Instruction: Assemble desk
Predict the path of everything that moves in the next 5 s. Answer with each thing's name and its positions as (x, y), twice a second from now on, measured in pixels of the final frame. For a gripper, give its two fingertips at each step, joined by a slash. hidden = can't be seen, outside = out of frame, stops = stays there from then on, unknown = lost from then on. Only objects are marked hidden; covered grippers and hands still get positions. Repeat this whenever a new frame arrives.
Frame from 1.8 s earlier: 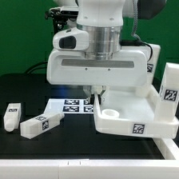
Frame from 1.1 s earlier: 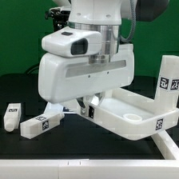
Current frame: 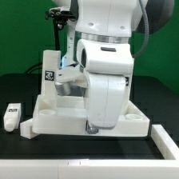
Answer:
white desk top with two attached legs: (89, 113) (103, 129) (105, 135) (107, 139) (110, 139) stops
gripper: (91, 130)/(90, 129) (102, 147)/(102, 146) (102, 153)/(101, 151) (112, 158)/(112, 157) (112, 159)/(112, 156) (102, 143)/(107, 129) (86, 137)/(104, 126) (53, 119)/(85, 113) (31, 114)/(69, 113) (40, 115)/(78, 117) (14, 109)/(47, 111)

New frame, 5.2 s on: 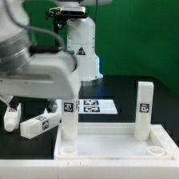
white desk leg: (42, 124) (42, 124) (42, 124) (42, 124) (42, 124) (41, 124) (30, 103) (29, 102) (54, 90) (104, 91) (142, 95)
gripper: (17, 107)/(48, 110) (3, 106)/(25, 113) (15, 116)/(36, 124) (17, 117)/(36, 126) (19, 120)/(37, 129) (24, 122)/(31, 126) (12, 99)/(21, 101) (15, 87)/(26, 89) (46, 64)/(61, 64) (105, 62)/(124, 61) (121, 65)/(141, 64)

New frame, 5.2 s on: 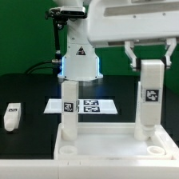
white desk leg: (152, 96) (152, 104) (159, 111) (162, 116) (162, 118) (161, 121) (160, 122) stops
gripper: (144, 70)/(162, 69) (144, 78)/(161, 77) (156, 89)/(172, 89) (154, 90)/(171, 89) (155, 92)/(171, 92) (154, 97)/(170, 97) (153, 97)/(170, 97) (138, 98)/(176, 98) (143, 97)/outside (153, 100)/outside (156, 99)/(171, 102)

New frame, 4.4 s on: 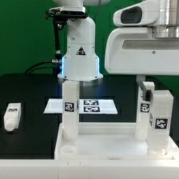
white desk leg: (160, 123) (159, 123) (158, 123) (157, 123) (156, 123) (158, 123) (158, 123) (158, 123) stops
gripper: (152, 100)/outside (156, 99)/(172, 102) (155, 99)/(163, 102) (152, 97)/(170, 103) (143, 99)/outside (144, 100)/(177, 101) (152, 100)/(169, 102) (160, 100)/(166, 103) (157, 99)/(176, 104) (147, 100)/outside (147, 101)/outside

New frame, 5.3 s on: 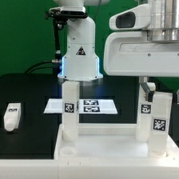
gripper: (155, 101)/(173, 102) (160, 101)/(171, 104) (160, 101)/(167, 105) (150, 101)/outside (144, 102)/outside (154, 102)/(171, 103) (158, 102)/(166, 105) (153, 101)/(173, 107) (144, 103)/outside (145, 106)/outside (152, 105)/(168, 107)

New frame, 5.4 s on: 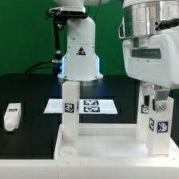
gripper: (151, 105)/(158, 108) (154, 105)/(157, 109) (149, 104)/(173, 109) (143, 106)/(177, 109) (144, 109)/(176, 109) (151, 108)/(166, 110) (161, 106)/(163, 110) (156, 104)/(177, 111) (151, 105)/outside (152, 111)/outside (154, 111)/(167, 114)

